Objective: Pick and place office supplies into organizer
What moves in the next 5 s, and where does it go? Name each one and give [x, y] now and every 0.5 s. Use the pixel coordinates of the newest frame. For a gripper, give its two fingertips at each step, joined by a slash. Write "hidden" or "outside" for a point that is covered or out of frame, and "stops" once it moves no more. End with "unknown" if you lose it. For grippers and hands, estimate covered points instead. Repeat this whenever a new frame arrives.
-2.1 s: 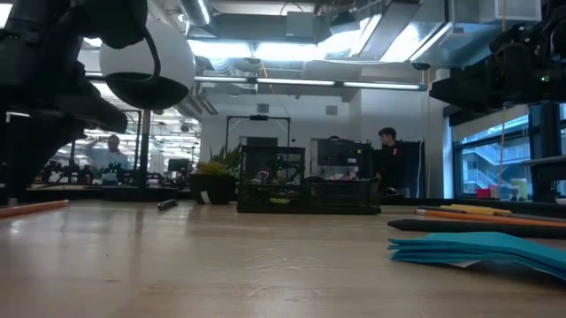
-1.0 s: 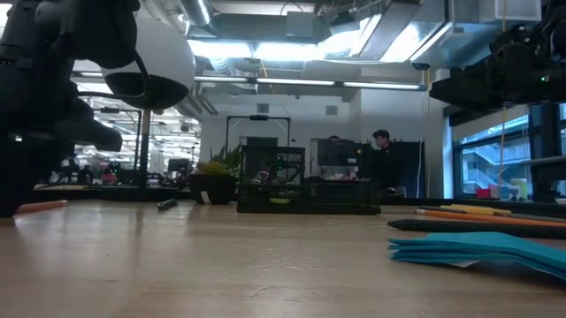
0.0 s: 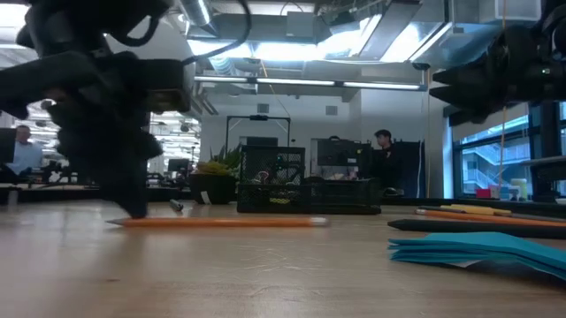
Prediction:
orange pencil: [218, 223] [259, 224] [270, 220] [274, 218] [274, 218] [272, 218] [272, 218] [272, 218] [272, 218] [273, 216] [275, 213]
robot's left gripper: [125, 236]/[125, 236] [164, 234]/[164, 234] [189, 228]/[188, 228] [193, 227]/[193, 227] [195, 227]/[194, 227] [192, 228]/[188, 231] [185, 232]/[180, 235] [176, 234]/[168, 237] [172, 235]/[166, 238] [170, 236]/[165, 238] [171, 235]/[170, 235]
robot's right gripper: [433, 77]/[429, 91] [433, 102]/[427, 117] [416, 101]/[410, 112] [390, 120]/[383, 129] [364, 151]/[354, 154] [350, 188]/[342, 188] [350, 191]/[342, 190] [351, 191]/[343, 191] [351, 191]/[343, 191] [352, 193]/[344, 192] [371, 207]/[361, 209]

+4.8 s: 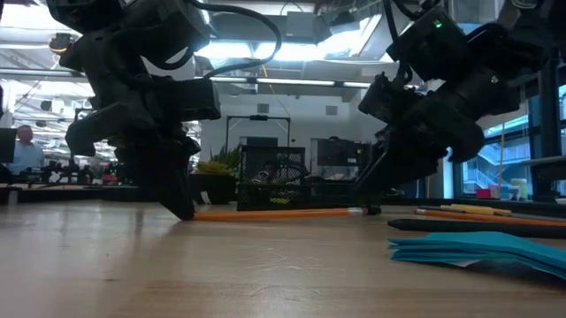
orange pencil: [275, 214] [275, 213] [275, 213] [275, 213] [275, 213] [278, 204] [286, 175] [297, 127] [299, 109] [287, 137] [287, 151]
robot's left gripper: [168, 236]/[167, 236] [173, 234]/[173, 234] [174, 233]/[174, 233] [175, 233]/[175, 233] [181, 231]/[180, 231] [187, 187]/[183, 186] [159, 168]/[153, 166] [107, 211]/[102, 212] [117, 210]/[113, 211] [127, 206]/[123, 207] [127, 205]/[124, 206]
robot's right gripper: [357, 197]/[350, 199] [361, 195]/[352, 199] [360, 198]/[350, 201] [355, 218]/[348, 218] [353, 219]/[352, 219] [354, 200]/[353, 200] [348, 149]/[347, 148] [345, 77]/[344, 77] [354, 96]/[353, 96] [334, 122]/[333, 122] [334, 133]/[334, 132]

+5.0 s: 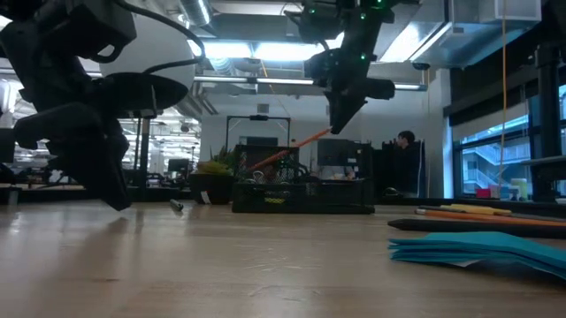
orange pencil: [287, 151] [272, 146] [280, 147] [268, 151] [258, 153] [259, 155] stops
black mesh desk organizer: [300, 184] [296, 184] [296, 184] [286, 183] [278, 183] stops
robot's left gripper: [127, 205]/[124, 206] [132, 202]/[130, 204] [133, 202]/[131, 203] [133, 202]/[131, 203] [133, 202]/[131, 203] [133, 202]/[131, 203] [132, 202]/[130, 204] [161, 187]/[163, 186] [182, 168]/[178, 174] [169, 176]/[164, 184] [182, 182]/[171, 188]
robot's right gripper: [334, 133]/[334, 132] [318, 123]/[317, 122] [314, 116]/[312, 115] [301, 131]/[299, 130] [299, 127]/[297, 126] [295, 125]/[289, 121] [308, 112]/[303, 108] [346, 118]/[345, 117] [355, 135]/[354, 134] stops

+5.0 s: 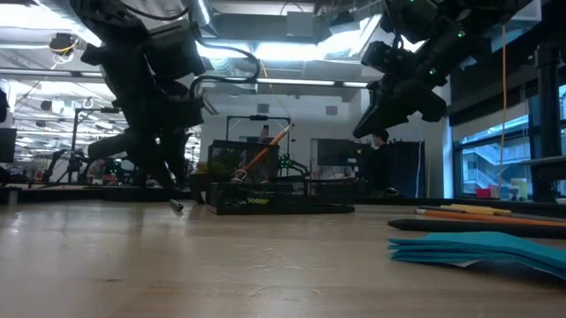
black pen: [176, 205] [180, 205] [182, 205] [174, 205] [159, 205] [180, 213] [201, 221] [214, 226] [223, 213] [247, 179] [262, 156]
robot's left gripper: [182, 182]/[171, 188] [190, 198]/[179, 204] [183, 208]/[171, 213] [166, 213]/[160, 216] [146, 218]/[144, 218] [149, 214]/[145, 216] [185, 240]/[180, 243] [215, 223]/[210, 226] [228, 213]/[224, 216] [243, 173]/[240, 177] [259, 133]/[256, 137]
robot's right gripper: [354, 135]/[353, 134] [354, 134]/[353, 134] [353, 133]/[352, 133] [352, 133]/[351, 132] [352, 133]/[351, 132] [360, 123]/[359, 124] [372, 89]/[370, 93] [349, 150]/[347, 153] [339, 202]/[337, 204] [329, 189]/[327, 191] [300, 143]/[300, 147]

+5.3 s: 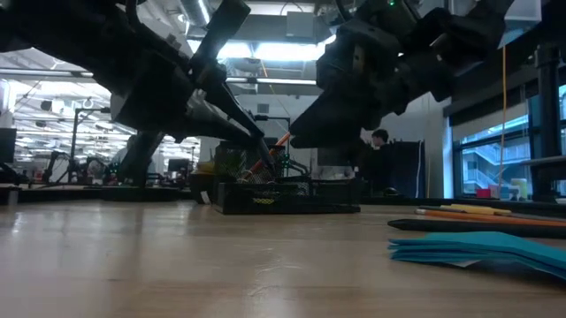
black pen: [264, 152] [267, 143] [280, 117] [285, 113] [294, 105] [301, 98] [297, 108] [289, 82] [270, 100] [253, 124] [245, 135]
robot's left gripper: [260, 134]/[257, 137] [264, 130]/[261, 134] [279, 109]/[277, 113] [288, 106]/[286, 110] [295, 102]/[293, 106] [301, 95]/[297, 101] [289, 80]/[286, 98] [231, 137]/[231, 143] [192, 154]/[192, 156] [190, 133]/[190, 132] [189, 138]/[189, 138]
robot's right gripper: [292, 131]/[292, 143] [272, 77]/[272, 107] [270, 78]/[272, 106] [268, 71]/[270, 99] [269, 76]/[270, 95] [269, 82]/[269, 87] [268, 84]/[268, 88] [272, 50]/[272, 53] [251, 57]/[253, 60] [234, 102]/[235, 103] [230, 117]/[231, 118]

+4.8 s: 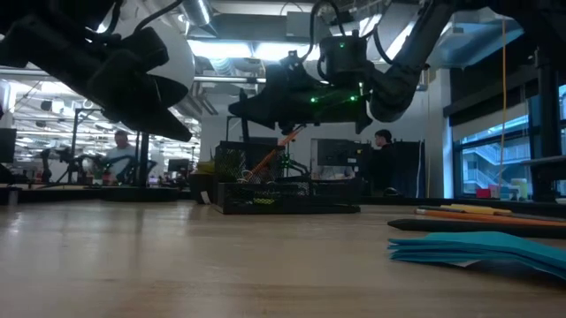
orange pencil: [273, 154] [272, 155] [276, 158] [280, 160] [281, 160] [283, 160] [285, 158] stops
black pen: [246, 133] [244, 137] [246, 144] [248, 151] [250, 155] [255, 166] stops
black mesh desk organizer: [284, 183] [285, 183] [292, 183] [297, 184] stops
robot's right gripper: [230, 111]/[231, 113] [230, 132]/[232, 132] [232, 139]/[233, 139] [232, 143]/[233, 143] [231, 142]/[233, 141] [232, 128]/[236, 129] [263, 107]/[264, 113] [404, 152]/[387, 157] [559, 176]/[520, 180] outside/[545, 228] outside/[550, 251]

